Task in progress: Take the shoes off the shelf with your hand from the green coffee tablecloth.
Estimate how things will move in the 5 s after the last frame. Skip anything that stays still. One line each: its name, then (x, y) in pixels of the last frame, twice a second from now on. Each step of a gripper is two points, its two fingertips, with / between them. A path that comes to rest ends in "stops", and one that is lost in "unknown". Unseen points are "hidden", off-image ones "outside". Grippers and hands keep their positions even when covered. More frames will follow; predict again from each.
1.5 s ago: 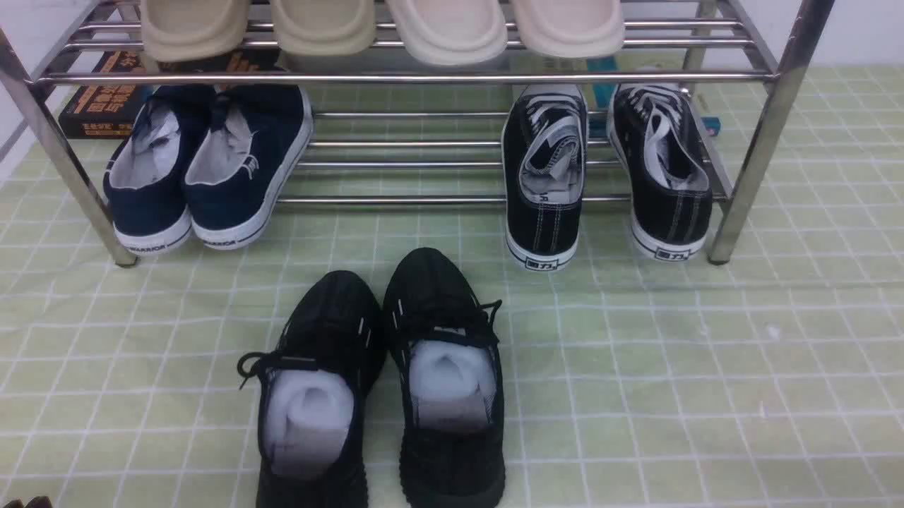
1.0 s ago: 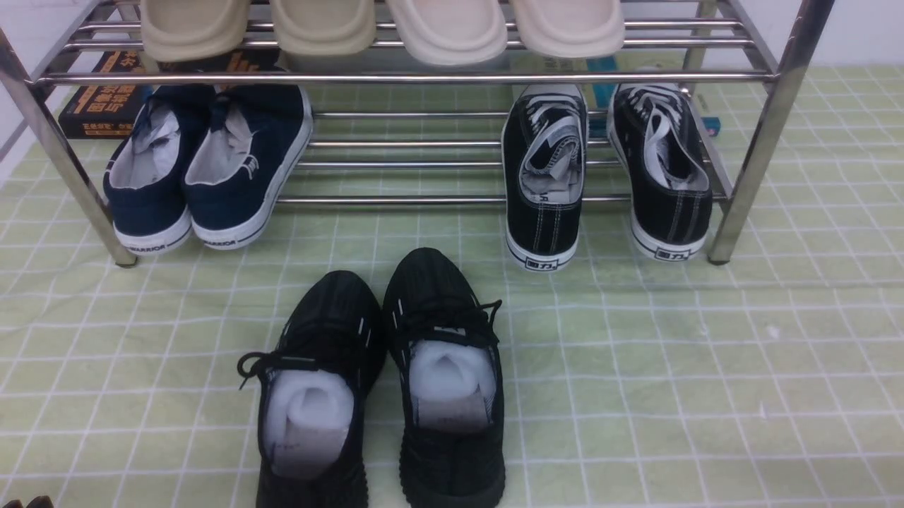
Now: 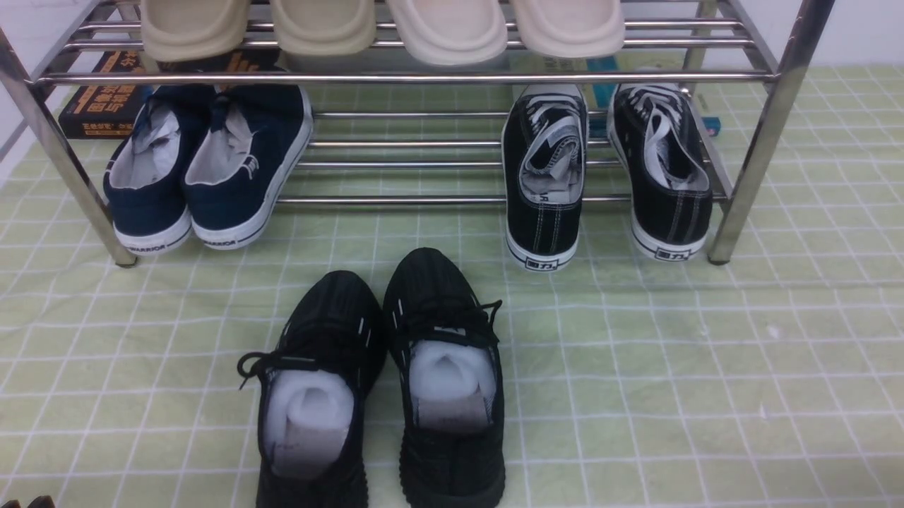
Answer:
black canvas sneaker with white laces: (545, 169) (545, 169) (545, 169) (545, 169) (545, 169) (553, 185) (570, 215) (625, 304) (611, 331) (596, 350) (592, 358)
robot's right gripper: outside outside outside (655, 314)/(659, 314) (523, 179)/(562, 175) (505, 194)/(535, 187) (539, 219)/(541, 218) (598, 318)/(601, 317) (563, 350)/(566, 349) (549, 356)/(584, 350) (588, 236)/(641, 215)

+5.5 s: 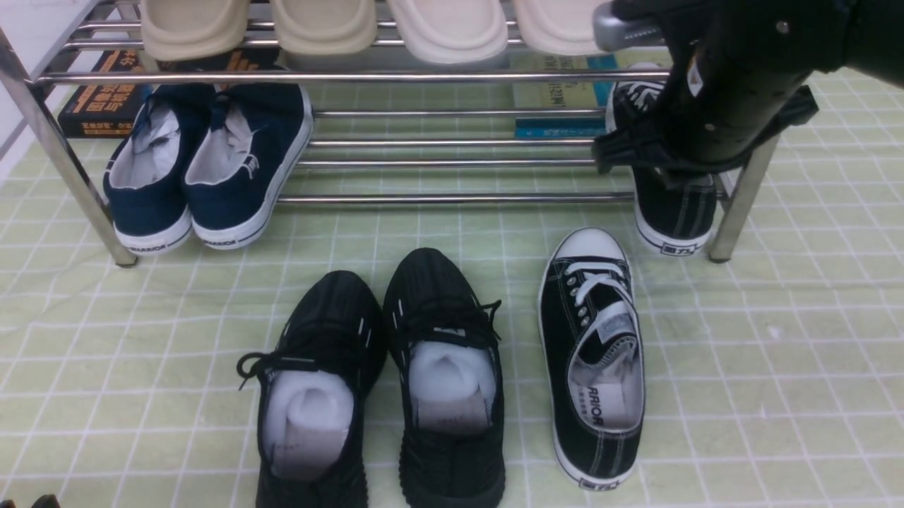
black canvas sneaker with white laces: (664, 164) (664, 164) (686, 163) (727, 191) (733, 261) (720, 309) (707, 327) (709, 346) (712, 353) stops
robot's right gripper: (666, 178)/(672, 177) (633, 195)/(671, 181) (667, 204)/(669, 203) (719, 197)/(722, 195) (751, 346)/(755, 345) (706, 348)/(710, 347) (684, 375)/(689, 373) (687, 379)/(696, 376) (674, 383)/(711, 373) (762, 314)/(796, 296) outside

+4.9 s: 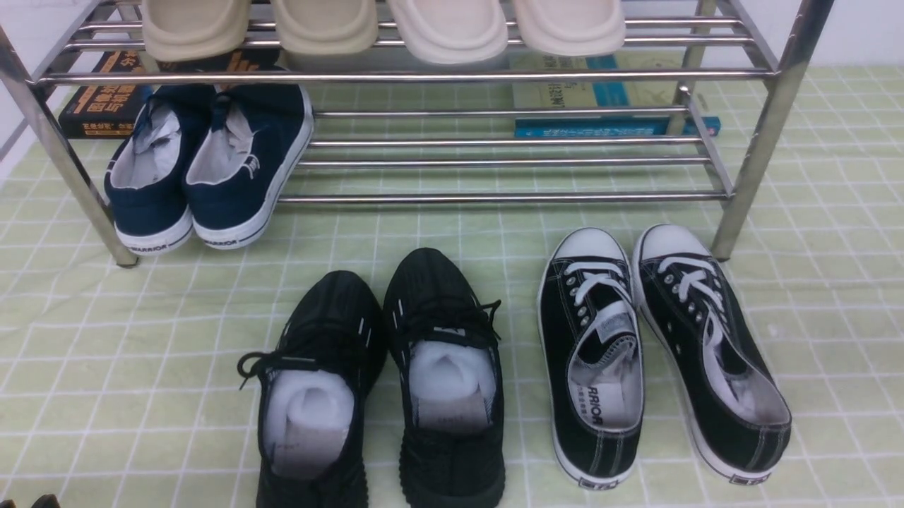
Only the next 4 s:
robot's right gripper: outside outside (866, 447)/(867, 446) (892, 483)/(894, 482) outside outside outside stops

